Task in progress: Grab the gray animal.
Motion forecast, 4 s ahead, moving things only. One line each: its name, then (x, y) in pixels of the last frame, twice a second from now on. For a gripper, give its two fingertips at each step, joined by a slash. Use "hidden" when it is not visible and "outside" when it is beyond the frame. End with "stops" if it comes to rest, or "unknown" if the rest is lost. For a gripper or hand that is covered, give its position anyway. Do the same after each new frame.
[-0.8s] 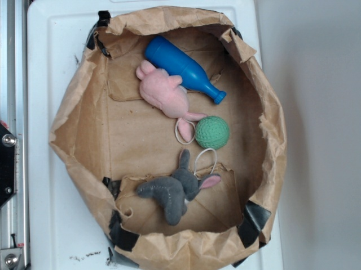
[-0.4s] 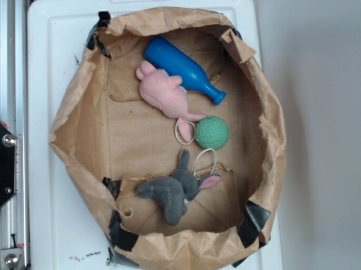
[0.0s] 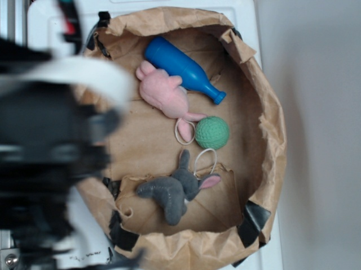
black robot gripper: (42, 188)/(48, 138) (93, 181)/(94, 130) (143, 174)/(140, 121) (174, 150)/(160, 103) (186, 149)/(169, 107) (187, 168)/(170, 129) (175, 206)/(161, 170) (167, 200)/(161, 181) (155, 192)/(152, 175)

